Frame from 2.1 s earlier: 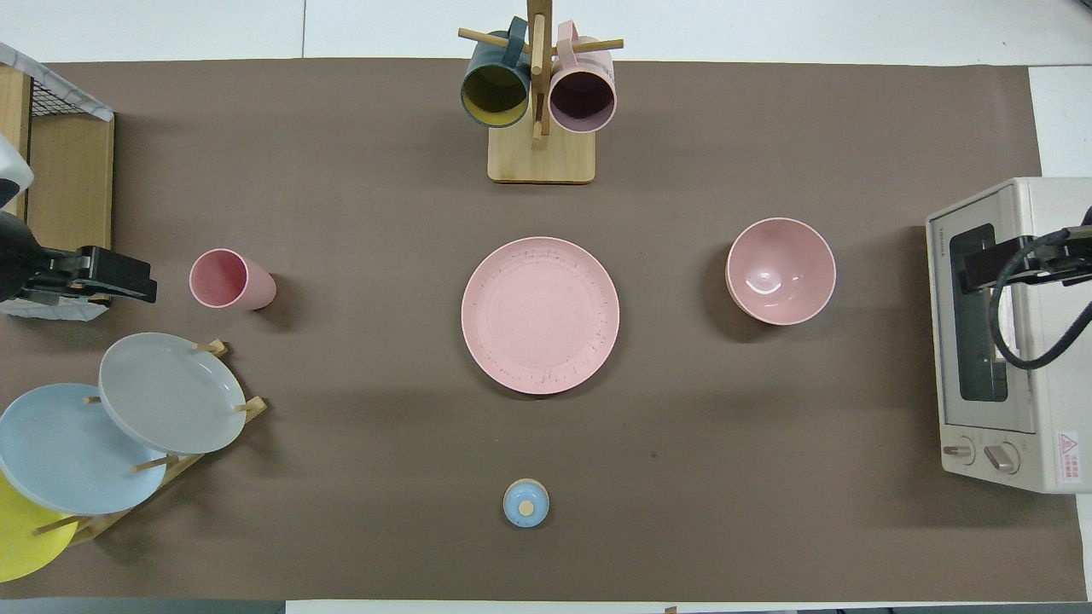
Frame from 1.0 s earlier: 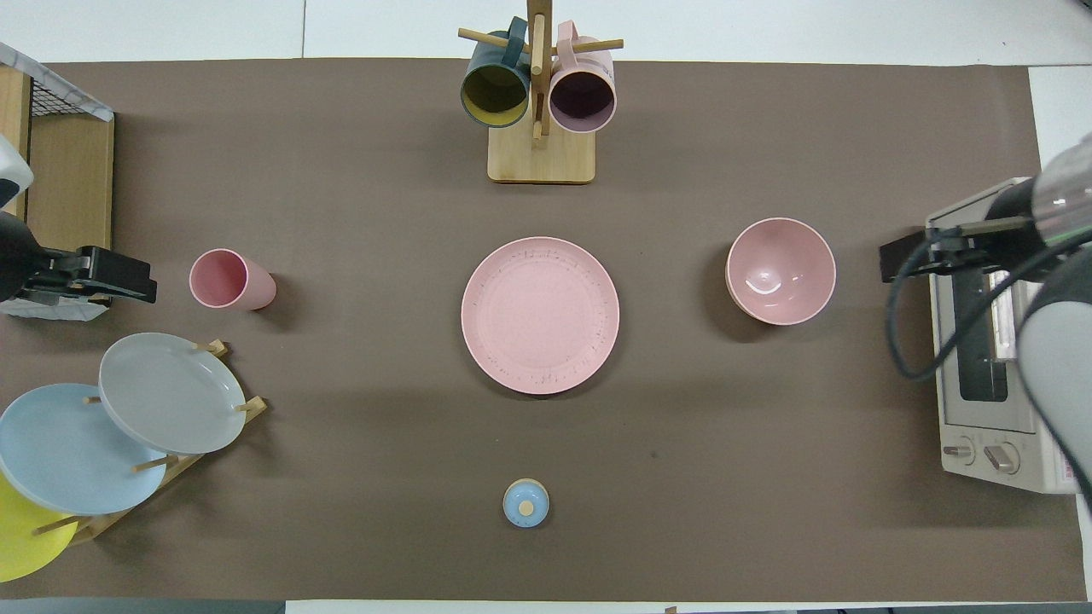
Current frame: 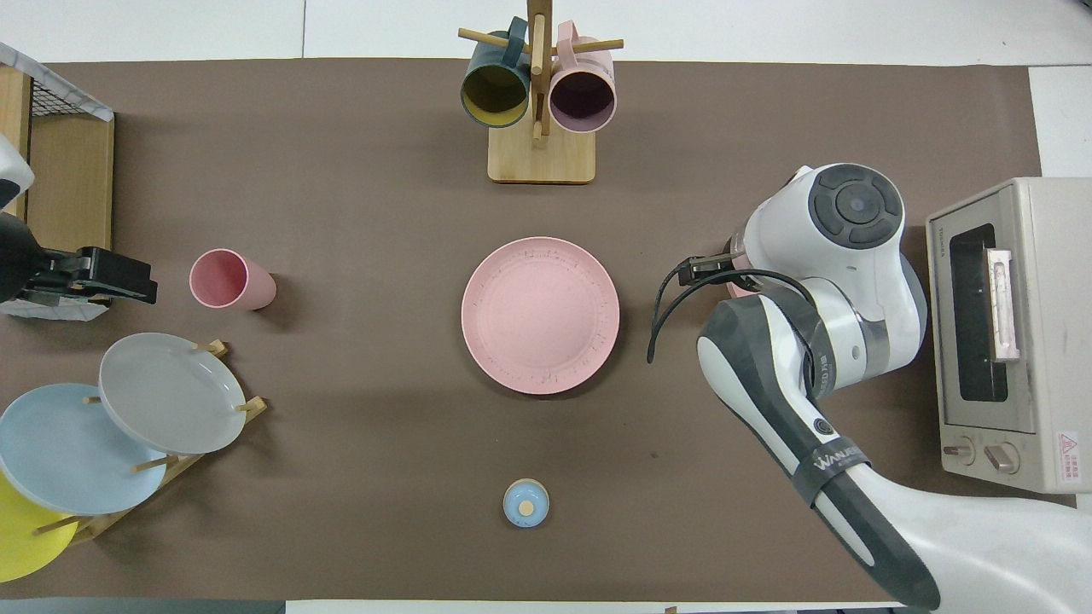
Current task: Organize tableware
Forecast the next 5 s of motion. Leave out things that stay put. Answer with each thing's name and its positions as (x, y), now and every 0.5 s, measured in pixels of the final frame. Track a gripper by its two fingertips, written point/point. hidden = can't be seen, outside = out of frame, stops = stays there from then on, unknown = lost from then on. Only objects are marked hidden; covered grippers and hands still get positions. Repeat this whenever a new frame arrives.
pink bowl: (780, 271) (780, 271) (780, 275) (723, 282) (561, 294) (546, 297) (549, 299) (545, 306) stops
pink cup: (230, 280) (230, 280) (230, 280) (230, 280) (230, 280) (230, 280) (230, 280) (230, 280) (232, 278) (215, 263) (331, 261)
robot's left gripper: (144, 291)/(52, 294) (144, 291)/(52, 295) (144, 291)/(52, 295) (144, 290)/(52, 293) (192, 273)/(111, 276) (262, 278)/(195, 281) (274, 269)/(209, 274) (275, 272)/(230, 276) (253, 273)/(250, 273) (238, 256)/(234, 256) (354, 244)/(350, 244)
robot's right gripper: (754, 270)/(694, 276) (745, 283)/(700, 288) (727, 290)/(713, 292) (718, 288)/(714, 289) (579, 290)/(576, 291) (489, 302)/(486, 302) (499, 304)/(497, 304) (497, 312)/(494, 313) (503, 311)/(485, 313) (580, 263)/(511, 264) (799, 229)/(715, 232)

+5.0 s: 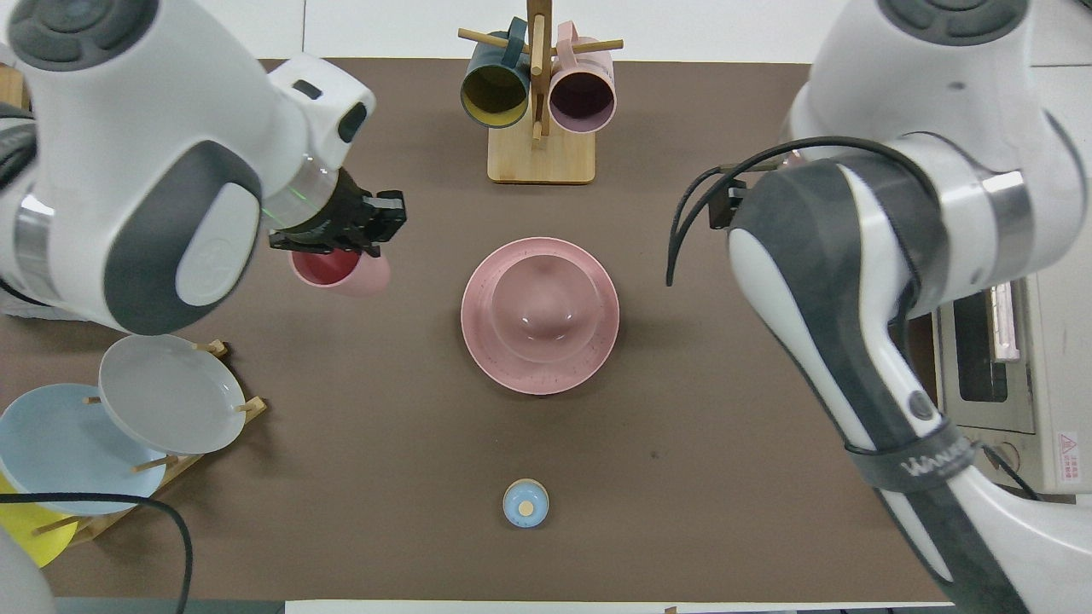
pink cup: (338, 261) (502, 290) hidden hidden hidden hidden (543, 304) stops
robot's left gripper: (367, 244)/(363, 245) (527, 280)/(523, 281) (562, 284)/(559, 285) (563, 291)/(560, 292) (563, 292)/(560, 293) (585, 288)/(541, 302) (528, 252)/(455, 277) (233, 237)/(145, 254) (195, 259)/(107, 273) (143, 306)/(43, 319) (145, 298)/(51, 314)
robot's right gripper: (811, 228)/(727, 231) (1011, 248)/(916, 248) (1071, 277)/(977, 276) outside/(997, 271) (1090, 274)/(994, 273) outside/(1003, 273) (1090, 273)/(994, 273) (1086, 273)/(989, 273) outside/(995, 271) outside/(1001, 271) outside/(1010, 270)

